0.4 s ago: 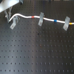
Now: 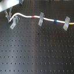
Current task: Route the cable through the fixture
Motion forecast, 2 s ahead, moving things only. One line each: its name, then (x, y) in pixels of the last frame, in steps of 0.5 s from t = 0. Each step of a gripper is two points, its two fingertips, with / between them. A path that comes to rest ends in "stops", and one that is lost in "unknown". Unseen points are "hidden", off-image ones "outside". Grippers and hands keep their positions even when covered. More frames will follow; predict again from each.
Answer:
white cable with colored bands: (39, 17) (40, 18) (40, 18) stops
robot gripper: (9, 23)/(10, 22) (8, 20)/(9, 19) (7, 17)/(8, 17) (9, 17)/(11, 16) (11, 16)/(12, 16)

